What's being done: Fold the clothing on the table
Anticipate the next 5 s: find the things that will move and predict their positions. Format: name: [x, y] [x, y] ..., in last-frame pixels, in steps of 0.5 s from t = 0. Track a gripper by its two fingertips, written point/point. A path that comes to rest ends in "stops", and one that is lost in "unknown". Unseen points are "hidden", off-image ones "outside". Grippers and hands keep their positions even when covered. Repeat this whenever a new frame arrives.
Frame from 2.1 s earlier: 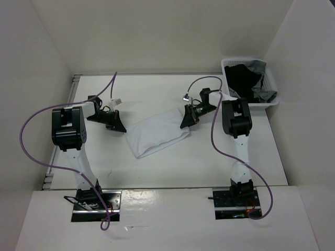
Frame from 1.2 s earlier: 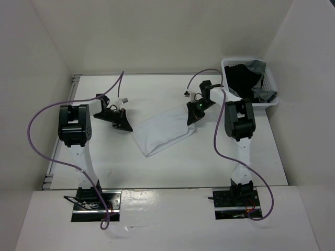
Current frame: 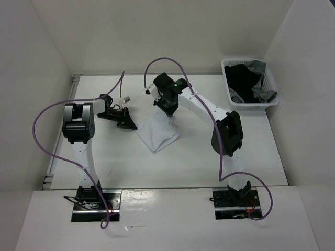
robot's left gripper: [137, 129]/[137, 129] [137, 128]/[137, 128] [137, 128]/[137, 128] [137, 129]/[137, 129] [137, 129]/[137, 129] [138, 129]/[138, 129] [138, 129]/[138, 129] [138, 129]/[138, 129] [138, 129]/[138, 129] [138, 129]/[138, 129] [116, 122]/[124, 120]
robot's right gripper: [169, 116]/[169, 116] [161, 128]/[161, 128] [159, 134]/[159, 133] [153, 133]/[153, 133] [155, 138]/[155, 138] [154, 138]/[154, 138] [153, 137]/[153, 137] [151, 139]/[153, 136] [148, 146]/[150, 141] [144, 151]/[146, 144] [162, 139]/[165, 130]

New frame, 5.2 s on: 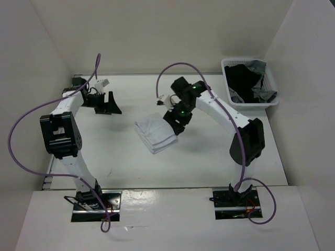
white cloth garment: [156, 133] [156, 133] [156, 133] [156, 133] [155, 133] [155, 133] [153, 135] [155, 138] [161, 138] stops
robot's left gripper: [113, 113]/[122, 113] [150, 108]/[153, 112] [149, 128]/[151, 129] [144, 142]/[145, 139] [142, 143]/[143, 141] [149, 136]/[151, 139] [158, 147]/[159, 148] [158, 153]/[160, 150] [172, 141]/[173, 146] [108, 88]/[121, 98] [77, 128]/[95, 127]
robot's right gripper: [176, 134]/[181, 126] [202, 134]/[209, 128] [203, 136]/[210, 131] [202, 138]/[209, 132] [204, 139]/[211, 133] [212, 133]/[221, 128] [215, 132]/[224, 127] [215, 133]/[223, 128] [216, 132]/[225, 127] [225, 126]/[243, 120] [245, 122]/[265, 123]

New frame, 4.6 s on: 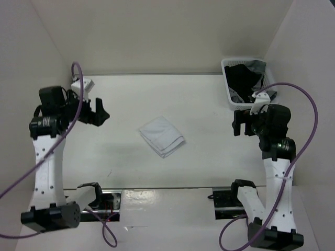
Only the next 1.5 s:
robot's left gripper: [93, 108]/[109, 114] [72, 126]/[90, 125] stops
robot's right gripper: [233, 123]/[252, 120] [247, 120]/[268, 122] stops

